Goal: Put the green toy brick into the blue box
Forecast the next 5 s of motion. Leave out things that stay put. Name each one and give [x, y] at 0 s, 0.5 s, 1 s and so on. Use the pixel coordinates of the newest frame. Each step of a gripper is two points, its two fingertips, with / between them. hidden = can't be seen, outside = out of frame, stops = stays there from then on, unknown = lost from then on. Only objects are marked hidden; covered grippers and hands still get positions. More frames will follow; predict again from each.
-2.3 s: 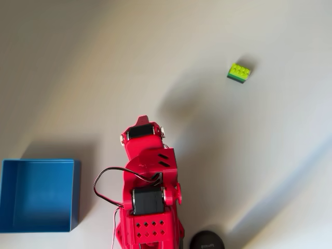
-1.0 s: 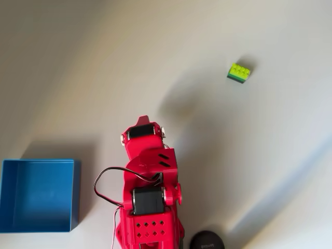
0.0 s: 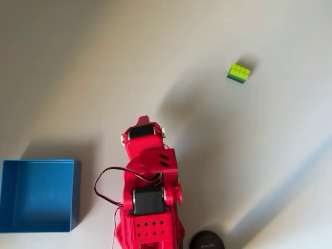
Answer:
red robot gripper: [143, 116]/[144, 122] [143, 116]/[144, 122] [142, 112]/[143, 117] [141, 104]/[142, 110] [174, 92]/[173, 99] [214, 79]/[211, 87] [236, 68]/[229, 82] [244, 62]/[233, 82] [246, 65]/[236, 84] [245, 68]/[237, 82] [243, 66]/[236, 79]

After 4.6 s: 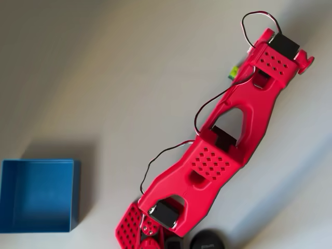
green toy brick: [240, 75] [238, 72] hidden hidden hidden hidden hidden hidden hidden [37, 185] [37, 185]
red robot gripper: [244, 68]/[238, 81] [242, 65]/[236, 78] [218, 51]/[214, 64] [160, 57]/[160, 70] [61, 92]/[68, 104] [11, 179]/[24, 184] [22, 182]/[35, 186] [24, 181]/[43, 188] [21, 169]/[43, 178] [38, 132]/[55, 143] [96, 82]/[102, 94]

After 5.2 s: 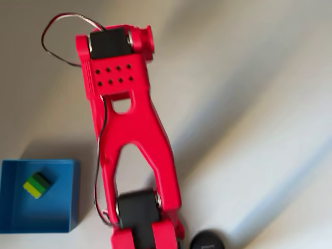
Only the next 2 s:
red robot gripper: [119, 62]/[121, 74] [141, 94]/[142, 101] [146, 117]/[146, 123] [148, 119]/[148, 125] [148, 120]/[149, 126]

